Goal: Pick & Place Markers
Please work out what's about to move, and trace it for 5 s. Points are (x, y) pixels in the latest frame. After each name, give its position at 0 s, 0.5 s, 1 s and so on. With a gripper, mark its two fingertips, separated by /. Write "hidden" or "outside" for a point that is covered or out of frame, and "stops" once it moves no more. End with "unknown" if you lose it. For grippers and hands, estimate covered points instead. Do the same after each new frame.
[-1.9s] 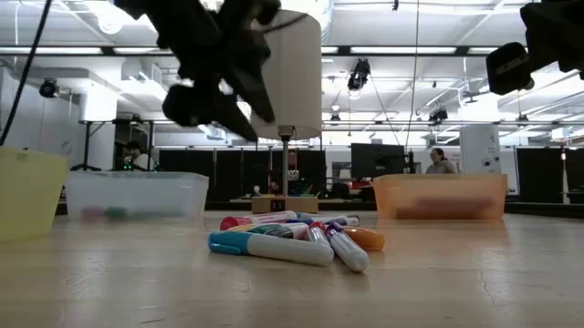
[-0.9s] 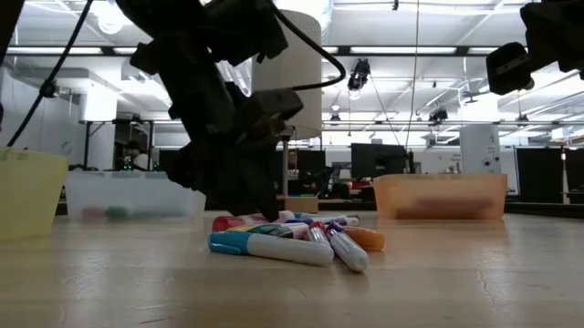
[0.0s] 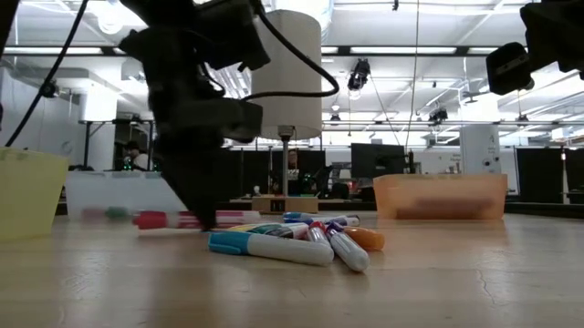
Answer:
red and white marker: (196, 220) (170, 187) (167, 137) (154, 150) (135, 170) (126, 206) stops
robot's left gripper: (202, 224)/(204, 223) (180, 195)/(181, 194) (176, 127)/(177, 127) (159, 150)/(161, 151) (139, 172)/(143, 174) (151, 154)/(159, 154) (247, 84)/(256, 70) (283, 105)/(283, 94) (303, 175)/(302, 175) (324, 196)/(323, 199) (320, 187)/(316, 190)

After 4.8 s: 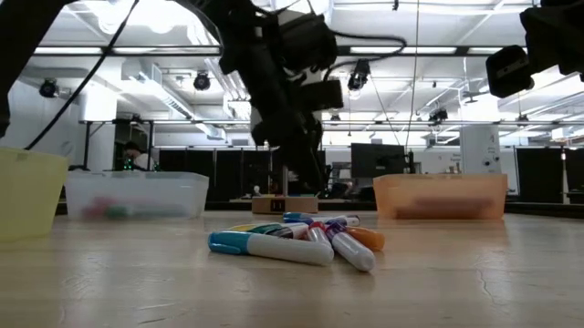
marker with light blue cap: (315, 218) (310, 218) (306, 219) (286, 206) (208, 140) (130, 74) (38, 71) (9, 73) hidden hidden hidden
robot's left gripper: (323, 181)/(321, 183) (317, 199)/(312, 202) (305, 219)/(302, 222) (284, 222)/(284, 222) (227, 160)/(226, 159) (128, 73)/(126, 69) (24, 67)/(22, 63) outside outside outside outside

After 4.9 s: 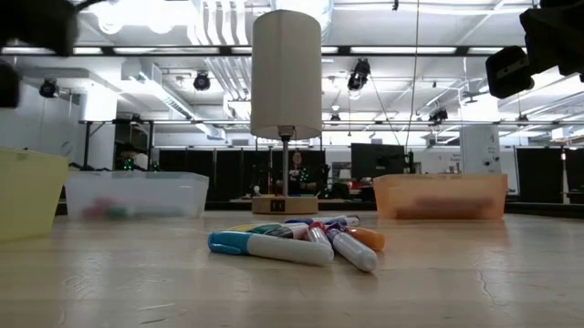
marker with dark blue cap: (318, 222) (318, 222) (318, 222) (318, 222) (315, 223) (293, 220) (255, 199) (200, 142) (112, 61) (50, 40) hidden
robot's left gripper: outside outside (273, 79)/(281, 64) (307, 159)/(317, 150) (302, 212)/(312, 208) (292, 220)/(301, 217) (262, 231)/(263, 231) (202, 145)/(203, 144) (110, 46)/(110, 43) outside outside

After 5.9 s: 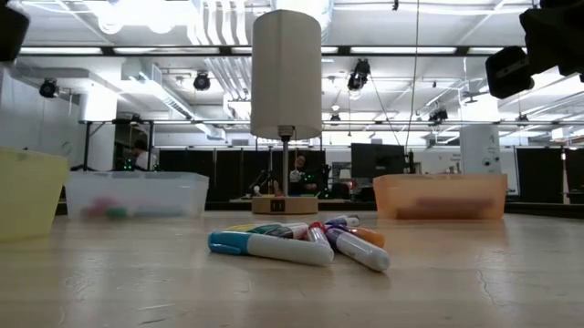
marker with dark blue cap: (339, 222) (339, 222) (339, 222) (339, 222) (339, 222) (339, 223) (328, 222) stops
robot's left gripper: outside (160, 69)/(170, 55) (301, 45)/(310, 29) (342, 101)/(353, 87) (353, 167)/(369, 158) (341, 208)/(358, 202) (310, 221)/(325, 218) (299, 209)/(302, 208) (171, 44)/(173, 42) (31, 30)/(32, 26) outside

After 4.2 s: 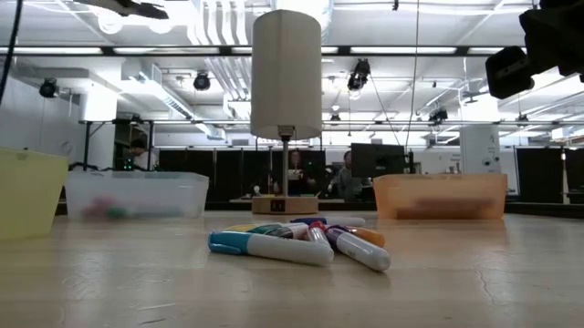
marker with dark blue cap: (328, 222) (328, 222) (328, 222) (328, 222) (328, 222) (328, 222) (328, 222) (328, 223) (328, 224) (317, 223) (248, 130)
robot's left gripper: (127, 7)/(128, 4) outside outside outside outside (201, 24)/outside (309, 71)/(314, 56) (318, 190)/(325, 185) (325, 223)/(333, 223) (318, 226)/(320, 226) (249, 128)/(249, 126)

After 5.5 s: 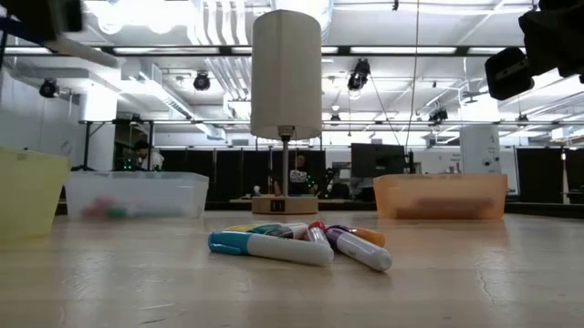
robot's left gripper: (56, 40)/(54, 35) outside outside outside outside outside outside outside (12, 29)/outside (129, 1)/outside outside

